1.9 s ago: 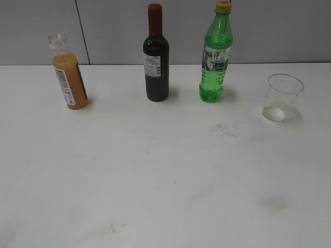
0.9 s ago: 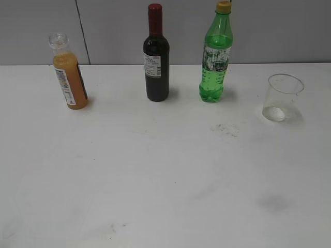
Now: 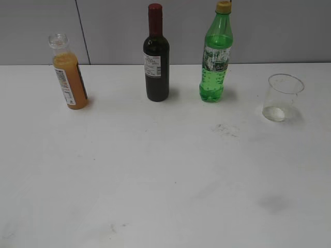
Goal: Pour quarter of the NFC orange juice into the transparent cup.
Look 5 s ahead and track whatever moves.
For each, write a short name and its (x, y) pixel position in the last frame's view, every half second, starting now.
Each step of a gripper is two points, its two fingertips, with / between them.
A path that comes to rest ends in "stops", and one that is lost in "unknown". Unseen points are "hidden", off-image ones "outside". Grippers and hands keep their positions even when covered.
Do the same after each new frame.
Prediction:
robot's right gripper: outside outside outside outside outside outside (304, 86)/outside (284, 124)/(316, 124) (270, 120)/(300, 120) (261, 111)/(288, 113) (260, 103)/(284, 105)

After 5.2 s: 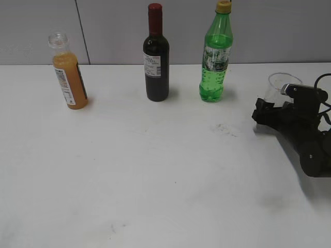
transparent cup: (282, 97) (281, 96) (248, 103) (215, 104) (179, 93) (154, 109) (146, 126) (149, 132) (151, 133) stops
robot's right gripper: (260, 103)/(283, 105) (257, 104)/(278, 105) (223, 115)/(240, 105) (200, 131)/(209, 112) (160, 112)/(167, 91) (133, 136)/(137, 115) (135, 148)/(139, 129) (139, 163)/(142, 141) (164, 156)/(165, 137) (187, 144)/(189, 128) (189, 65)/(201, 52)

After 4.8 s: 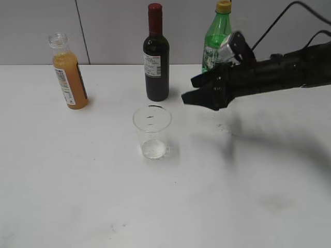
robot's right gripper: (183, 96)/(190, 82) (227, 28)/(249, 21) (312, 3)/outside outside outside outside outside stops

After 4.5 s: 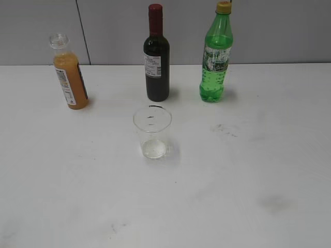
robot's left gripper: outside outside outside outside outside outside/(33, 63) (33, 81)/(61, 84) (46, 84)/(76, 87) (56, 75)/(83, 76) (57, 82)/(83, 82) (57, 71)/(82, 71)

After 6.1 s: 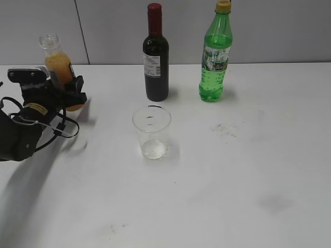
orange juice bottle: (63, 74) (57, 90) (78, 96) (83, 101) (89, 103) (97, 105) (98, 106) (98, 105) (99, 101) (99, 99) (98, 96)
robot's left gripper: (61, 80)/(79, 80) (52, 93)/(73, 98) (66, 92)/(87, 106) (69, 91)/(86, 109) (76, 91)/(90, 111) (89, 91)/(99, 112) (86, 92)/(95, 113) (86, 89)/(94, 111) (88, 84)/(95, 106) (88, 82)/(95, 104) (87, 78)/(95, 100)

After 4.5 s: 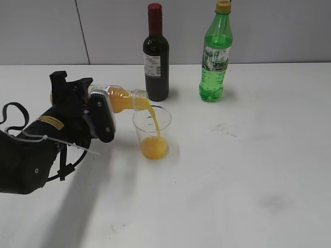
orange juice bottle: (99, 99) (98, 96) (99, 94) (102, 87) (94, 76) (42, 58) (36, 58) (50, 60) (54, 61) stops
robot's left gripper: (88, 82)/(95, 104) (87, 78)/(95, 100) (88, 78)/(95, 100) (87, 75)/(105, 93) (82, 76)/(104, 85) (34, 65)/(57, 66) (31, 63)/(52, 63) (47, 65)/(66, 65) (50, 67)/(69, 68) (40, 80)/(67, 82) (27, 94)/(56, 96)

